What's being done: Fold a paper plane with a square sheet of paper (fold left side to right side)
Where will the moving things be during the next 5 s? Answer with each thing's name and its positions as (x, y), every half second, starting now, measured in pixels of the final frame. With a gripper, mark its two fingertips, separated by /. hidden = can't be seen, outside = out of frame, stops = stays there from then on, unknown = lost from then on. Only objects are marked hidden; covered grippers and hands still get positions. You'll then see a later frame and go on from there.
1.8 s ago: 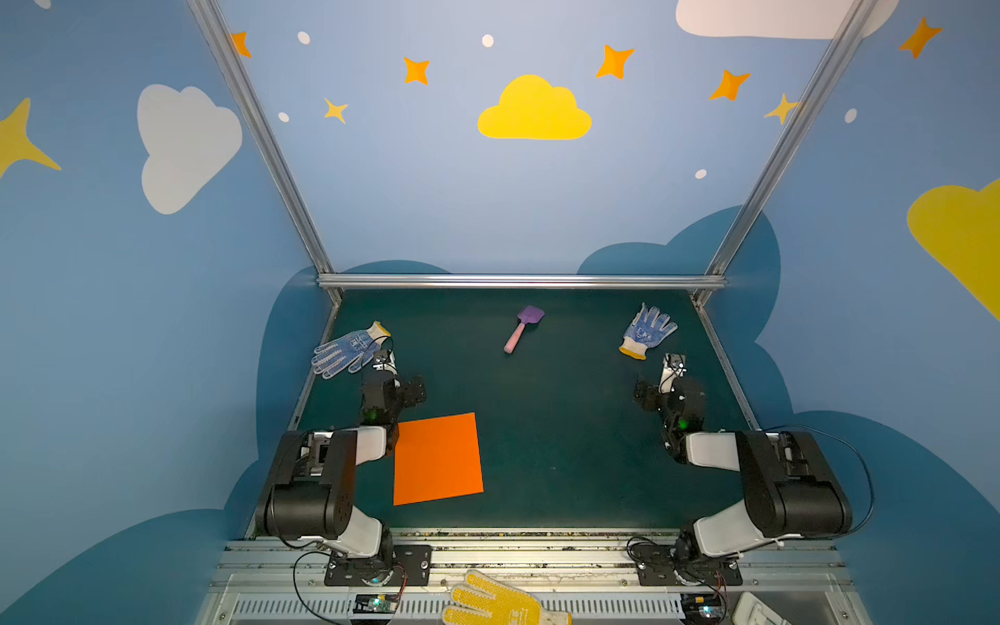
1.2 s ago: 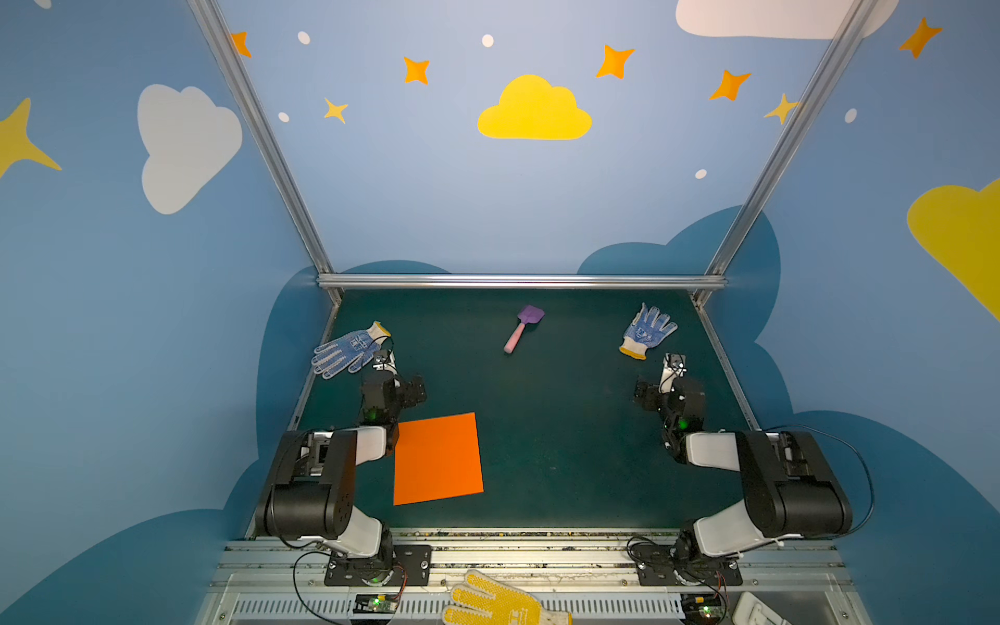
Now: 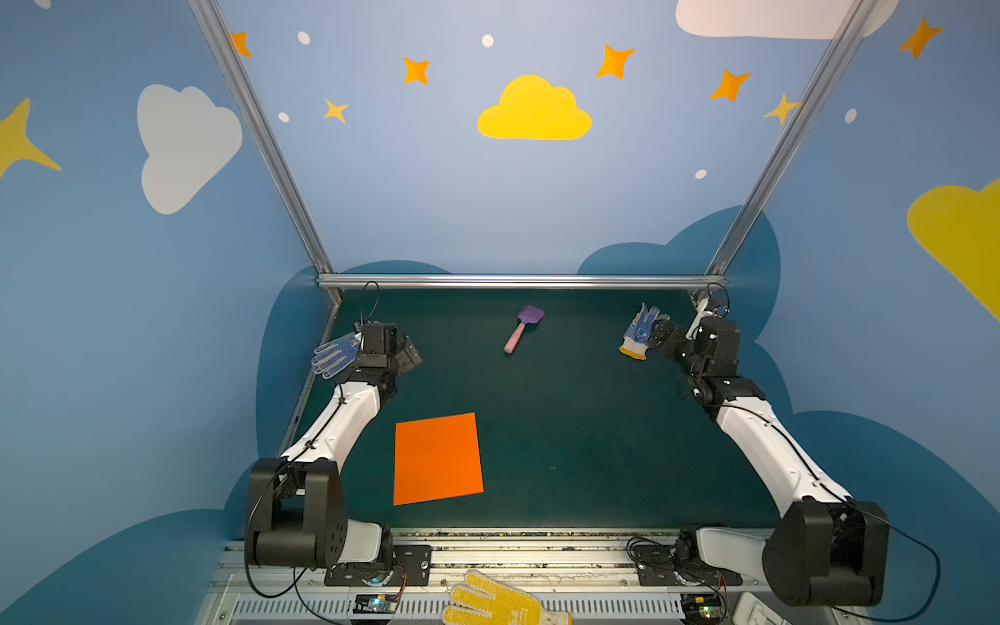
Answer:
left gripper: (411, 342)/(422, 361) (416, 400)/(422, 416) (420, 438)/(423, 452) (434, 424)/(438, 437) (489, 393)/(495, 407) (459, 401)/(468, 415) (448, 416)/(455, 426) stops
right gripper: (658, 323)/(650, 341) (598, 362)/(593, 373) (558, 383)/(555, 391) (575, 375)/(571, 383) (580, 376)/(575, 384) (521, 412)/(517, 419) (488, 411)/(485, 419) (474, 414)/(471, 421) stops

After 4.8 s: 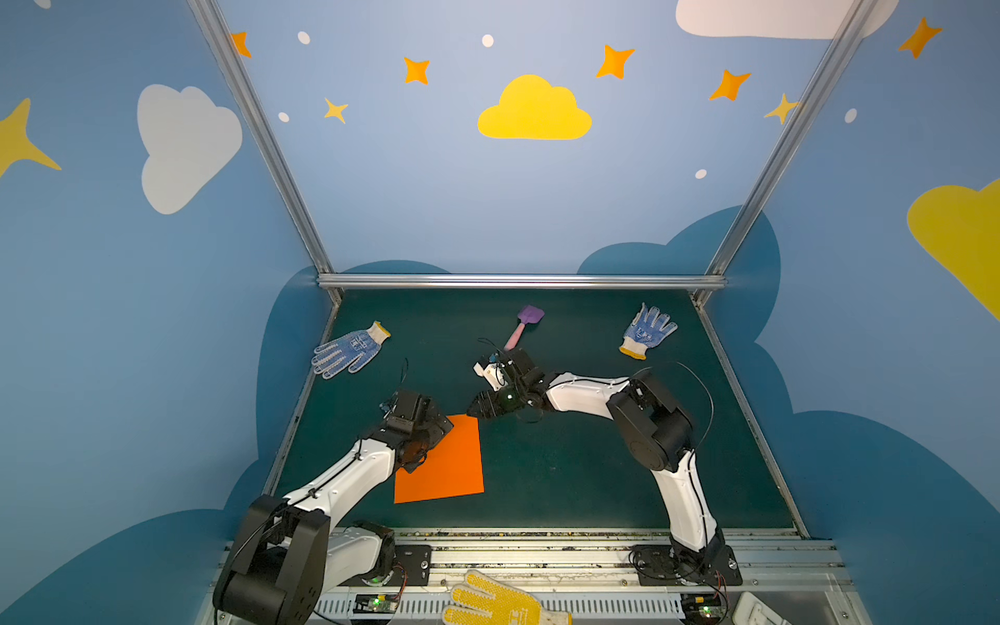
orange square paper: (438, 458) (438, 458) (440, 457) (450, 452) stops
left gripper: (447, 417)/(453, 427) (447, 417)/(453, 427) (448, 410)/(454, 421) (454, 377)/(461, 392) (456, 364)/(464, 382) (452, 384)/(459, 398) (448, 404)/(455, 415) (447, 413)/(453, 422) stops
right gripper: (470, 406)/(467, 414) (468, 418)/(465, 425) (472, 421)/(469, 428) (504, 386)/(500, 394) (518, 368)/(513, 376) (503, 375)/(499, 383) (489, 382)/(485, 390) (480, 387)/(477, 394) (475, 391)/(472, 397) (473, 399)/(470, 405) (473, 409)/(470, 416)

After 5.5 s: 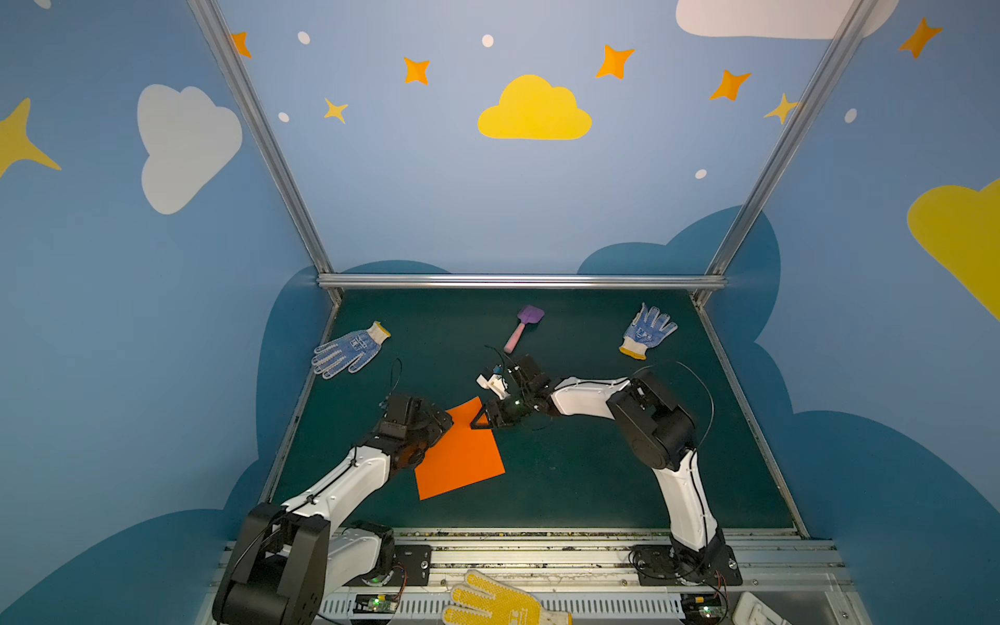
orange square paper: (456, 448) (468, 439) (448, 452) (422, 466) stops
left gripper: (447, 413)/(453, 422) (448, 393)/(457, 408) (456, 370)/(467, 386) (438, 416)/(442, 426) (438, 413)/(442, 422) (469, 392)/(477, 404) (431, 417)/(438, 427) (430, 417)/(436, 427) (430, 417)/(436, 427) (414, 419)/(418, 433) (403, 453)/(394, 483)
right gripper: (473, 420)/(470, 427) (492, 409)/(489, 415) (523, 367)/(518, 375) (506, 392)/(503, 399) (511, 389)/(508, 397) (510, 402)/(507, 410) (484, 438)/(480, 445) (461, 449)/(458, 456) (448, 450)/(445, 456) stops

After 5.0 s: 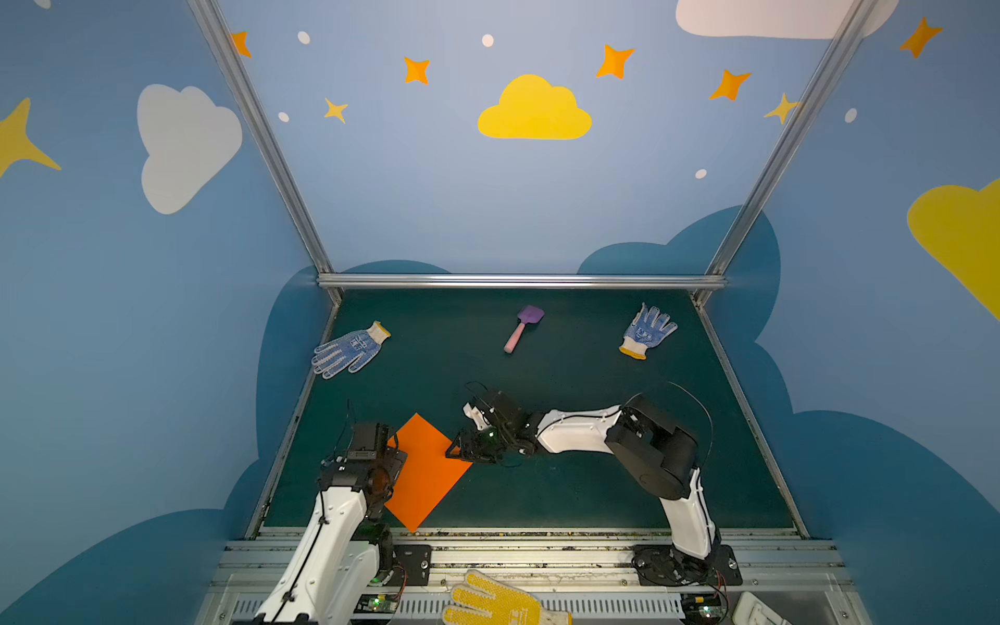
orange square paper: (417, 469) (417, 469) (448, 440) (478, 413) (492, 401) stops
left gripper: (403, 453)/(394, 483) (408, 450)/(392, 484) (439, 428)/(423, 449) (465, 393)/(457, 410) (481, 360)/(486, 374) (486, 358)/(495, 369) stops
right gripper: (448, 450)/(445, 456) (461, 447)/(458, 453) (491, 424)/(488, 430) (513, 407)/(510, 413) (540, 382)/(537, 388) (542, 381)/(539, 387) (527, 381)/(523, 387) (537, 380)/(534, 386) (528, 381)/(525, 387) (514, 384)/(511, 390) (505, 389)/(502, 396)

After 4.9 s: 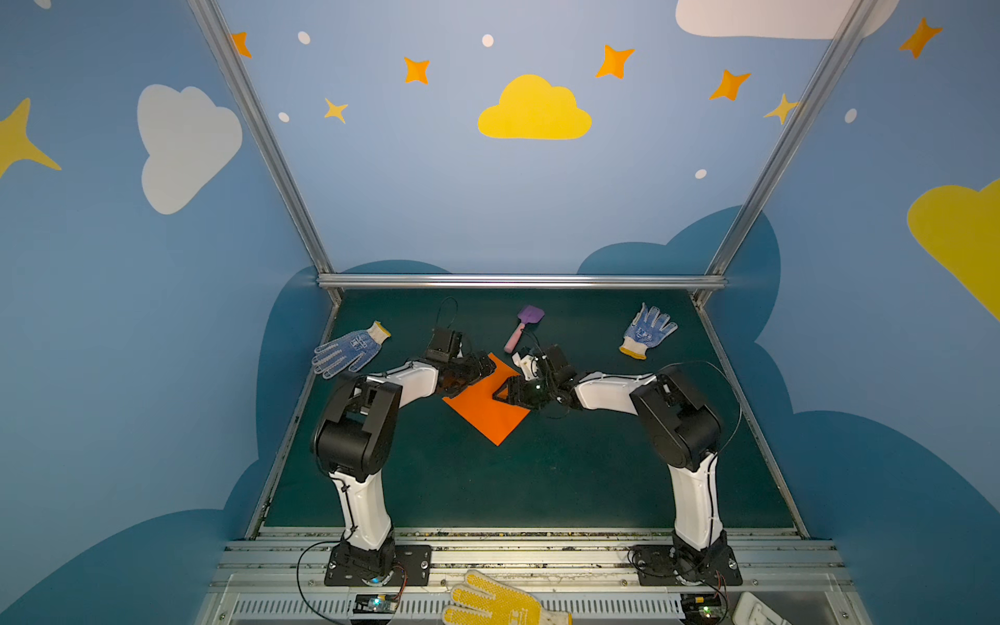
left gripper: (488, 358)/(495, 369) (488, 358)/(495, 369) (488, 358)/(495, 369) (488, 358)/(495, 369) (485, 354)/(493, 366) (479, 345)/(489, 357) (488, 351)/(499, 363) (499, 361)/(510, 374) stops
right gripper: (495, 392)/(492, 398) (533, 382)/(530, 388) (521, 383)/(518, 389) (528, 387)/(526, 392) (533, 394)/(530, 398) (541, 381)/(539, 386) (546, 379)/(545, 384) (548, 389)/(546, 394) (545, 395)/(544, 399) (540, 396)/(538, 401) (534, 398)/(533, 403)

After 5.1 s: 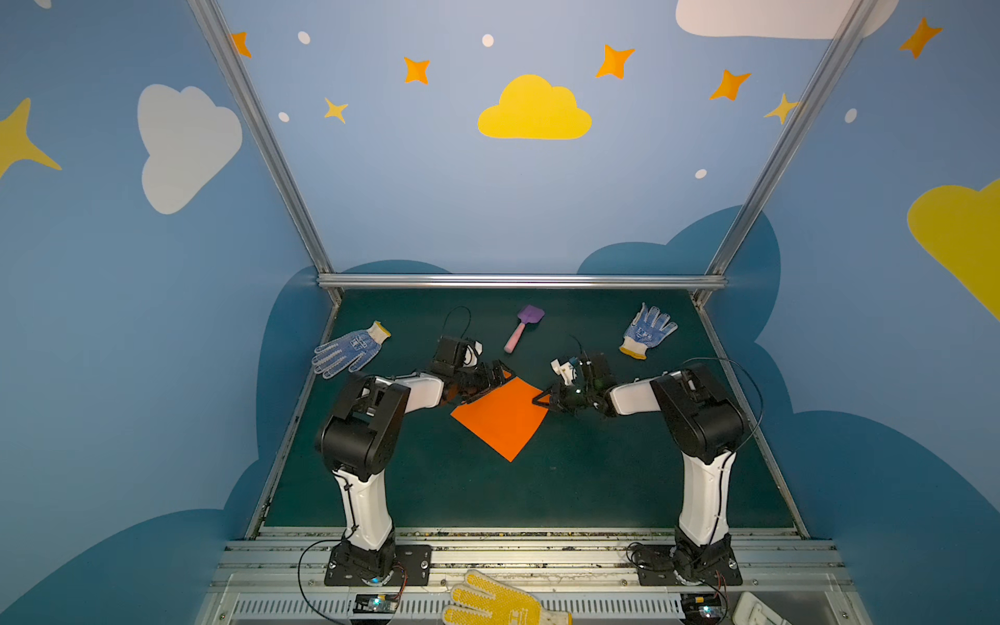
orange square paper: (503, 416) (517, 402) (548, 372) (553, 356) (557, 348) (560, 347) (564, 350) (550, 379) (532, 410) (522, 430) (522, 431)
left gripper: (503, 364)/(514, 377) (486, 334)/(497, 348) (489, 331)/(500, 342) (512, 324)/(518, 334) (528, 320)/(531, 328) (533, 321)/(535, 327) (534, 328)/(535, 332) (521, 355)/(523, 359) (505, 384)/(508, 389) (495, 403)/(498, 409) (494, 405)/(497, 411)
right gripper: (533, 398)/(531, 403) (542, 380)/(541, 384) (556, 348)/(555, 352) (561, 334)/(561, 337) (568, 321)/(568, 324) (577, 315)/(577, 318) (582, 317)/(582, 320) (579, 343)/(578, 348) (573, 376)/(571, 382) (561, 398)/(558, 406) (547, 403)/(544, 409)

